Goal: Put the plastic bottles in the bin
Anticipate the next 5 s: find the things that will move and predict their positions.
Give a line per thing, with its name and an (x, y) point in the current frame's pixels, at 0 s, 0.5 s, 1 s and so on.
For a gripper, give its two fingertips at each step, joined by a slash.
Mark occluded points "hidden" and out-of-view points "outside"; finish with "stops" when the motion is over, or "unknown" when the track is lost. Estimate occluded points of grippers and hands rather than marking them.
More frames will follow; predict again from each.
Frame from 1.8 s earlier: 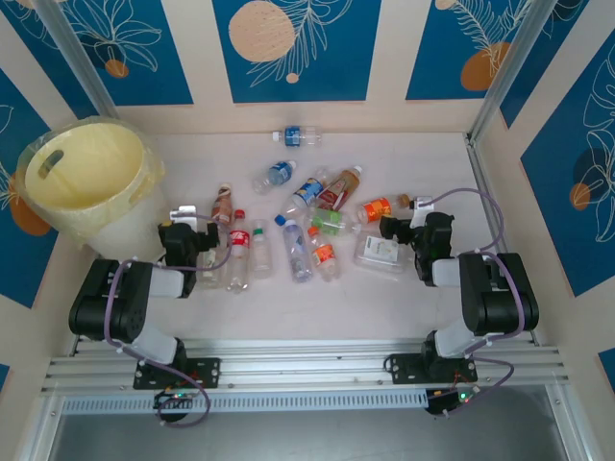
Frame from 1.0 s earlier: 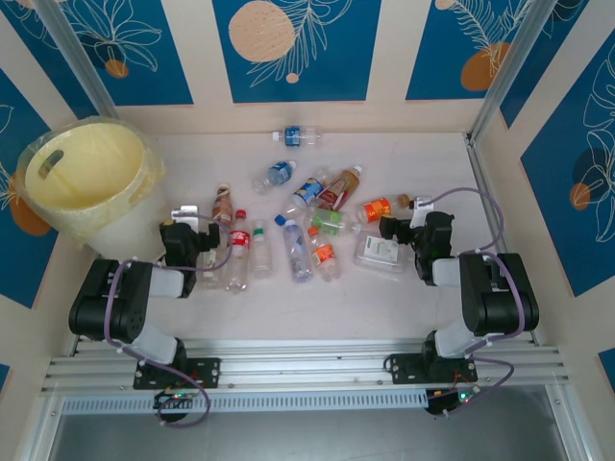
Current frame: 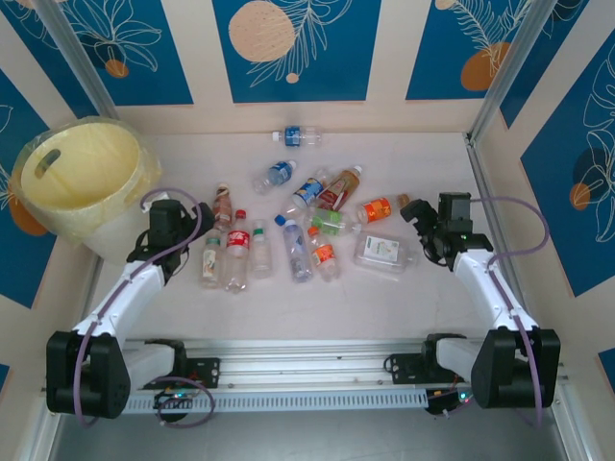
clear square bottle: (384, 253) (384, 253) (384, 251) (391, 249) (363, 233) (335, 216) (327, 212) (318, 204) (264, 150) (166, 133) (82, 135)
robot's left gripper: (176, 230)/(204, 212) (200, 241)/(223, 222) (215, 233)/(237, 220) (243, 228)/(268, 226) (296, 217)/(317, 232) (317, 215)/(333, 232) (319, 217)/(329, 229) (311, 212)/(323, 222) (257, 167)/(276, 174) (117, 116)/(143, 111) (76, 156)/(98, 147)
robot's right gripper: (409, 212)/(428, 239) (398, 236)/(405, 270) (391, 236)/(395, 267) (396, 234)/(402, 262) (356, 203)/(379, 215) (325, 205)/(347, 208) (321, 204)/(343, 206) (336, 200)/(359, 201) (357, 199)/(384, 198) (350, 199)/(377, 199) (349, 197)/(377, 196)

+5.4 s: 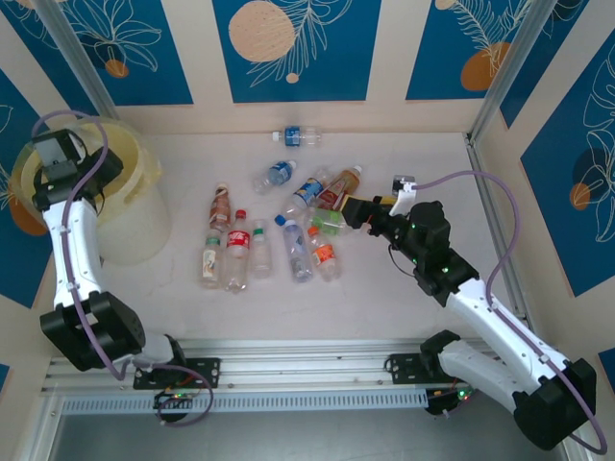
orange-label bottle with orange cap: (323, 255) (323, 255) (323, 255) (323, 255) (323, 255) (323, 254) (323, 253) (326, 251) (329, 246) (326, 234) (317, 227)
robot's left gripper: (94, 174)/(110, 161) (118, 178)/(130, 166) (116, 178)/(132, 161) (110, 182)/(133, 157) (93, 170)/(120, 145) (172, 161)/(200, 149) (220, 181)/(246, 172) (253, 210)/(280, 202) (269, 216)/(295, 209) (301, 213)/(322, 210) (311, 220)/(331, 216)
robot's right gripper: (347, 197)/(375, 197) (343, 195)/(371, 196) (346, 197)/(374, 200) (348, 205)/(378, 211) (340, 236)/(371, 241) (322, 259)/(350, 257) (322, 266)/(347, 263) (325, 268)/(345, 265) (329, 259)/(350, 256) (315, 250)/(334, 247) (306, 241)/(324, 237)

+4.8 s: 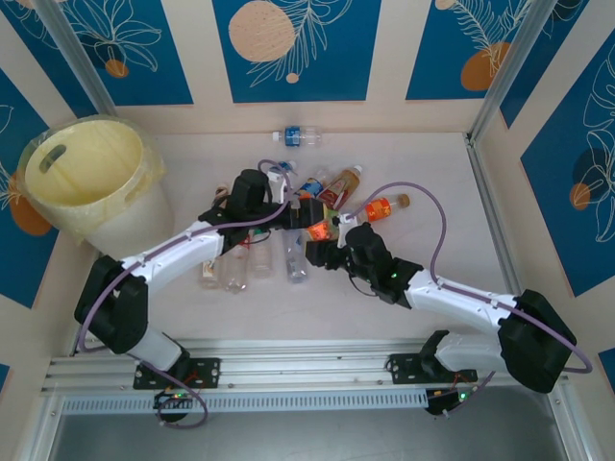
orange-label bottle with orange cap: (318, 229) (316, 226) (314, 224) (301, 220) (243, 196) (161, 161) hidden hidden (108, 188) hidden hidden
robot's left gripper: (305, 216)/(327, 213) (318, 220)/(331, 217) (317, 216)/(329, 213) (307, 211)/(320, 209) (256, 190)/(273, 189) (164, 136)/(188, 135) (78, 135)/(103, 126) (65, 175)/(89, 161) (53, 184)/(86, 164) (67, 172)/(103, 152) (133, 144)/(175, 133)
robot's right gripper: (308, 243)/(326, 239) (305, 239)/(323, 236) (294, 243)/(321, 233) (299, 244)/(326, 229) (321, 222)/(353, 219) (326, 221)/(358, 222) (321, 217)/(352, 218) (316, 214)/(347, 215) (314, 215)/(345, 216) (318, 212)/(350, 216) (359, 211)/(389, 225)

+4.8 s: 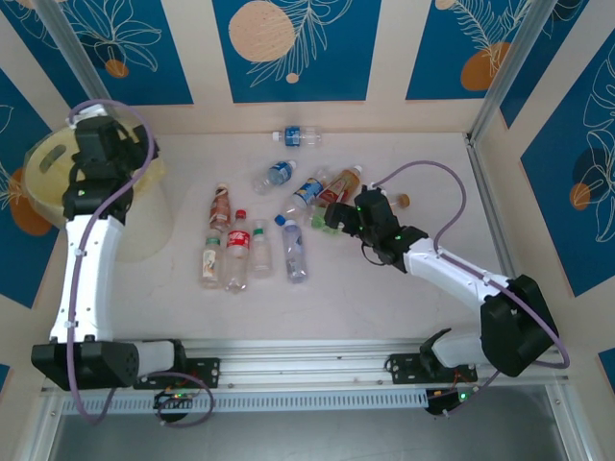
orange-label bottle with gold cap: (381, 208) (381, 208) (381, 208) (381, 208) (380, 212) (375, 220) (371, 228) (362, 231) (348, 227) (340, 223) (338, 222)
robot's left gripper: (99, 153)/(139, 135) (186, 141)/(224, 138) (242, 173)/(270, 172) (231, 184)/(261, 185) (228, 187)/(260, 187) (237, 196)/(266, 195) (250, 199)/(276, 197) (286, 226)/(312, 227) (318, 232)/(341, 239) (327, 235)/(347, 242) (337, 236)/(348, 240)
robot's right gripper: (333, 210)/(364, 218) (384, 210)/(412, 229) (396, 193)/(418, 217) (390, 188)/(406, 215) (386, 192)/(398, 211) (389, 204)/(398, 217) (389, 208)/(399, 219) (354, 208)/(365, 215) (343, 205)/(353, 211) (337, 202)/(347, 208) (337, 201)/(346, 208)

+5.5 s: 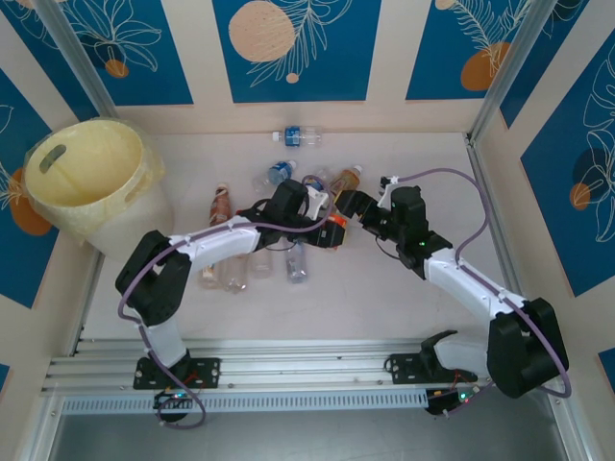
orange-label bottle with gold cap: (336, 221) (321, 212) (304, 201) (255, 174) (180, 146) (73, 144) (41, 171) (38, 183) hidden hidden hidden
robot's left gripper: (333, 235)/(346, 238) (320, 232)/(334, 236) (298, 214)/(313, 219) (262, 185)/(281, 193) (173, 148)/(199, 149) (64, 160)/(89, 148) (31, 193)/(53, 180) (28, 197)/(62, 177) (60, 178)/(100, 158) (169, 163)/(211, 157) (224, 215)/(259, 215)
robot's right gripper: (337, 197)/(356, 209) (349, 190)/(371, 201) (346, 208)/(371, 214) (332, 211)/(359, 209) (321, 209)/(347, 204) (317, 204)/(343, 197) (310, 197)/(335, 188) (310, 198)/(335, 190) (315, 197)/(341, 190) (324, 202)/(351, 200) (331, 206)/(359, 206)

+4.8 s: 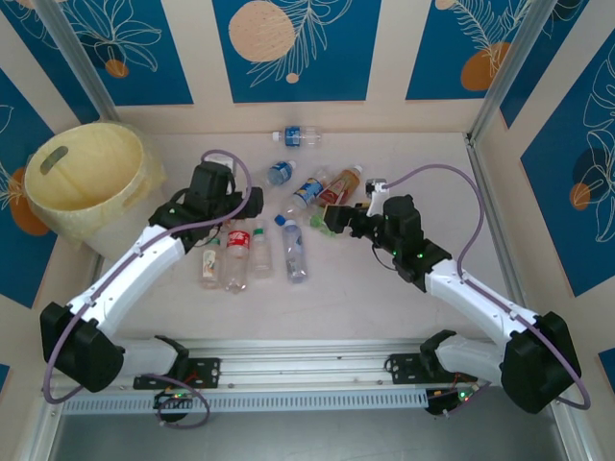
white-label bottle with green neck band: (210, 260) (210, 260) (210, 260) (211, 258) (211, 255) (213, 250) (221, 233) (227, 210) (175, 184) (123, 158) (82, 137)
robot's left gripper: (217, 195)/(254, 195) (215, 236)/(250, 235) (195, 254)/(220, 250) (201, 264)/(223, 260) (205, 266)/(225, 263) (203, 258)/(220, 255) (217, 238)/(234, 236) (245, 213)/(256, 216) (229, 170)/(243, 179) (142, 133)/(168, 134) (58, 148)/(83, 137)

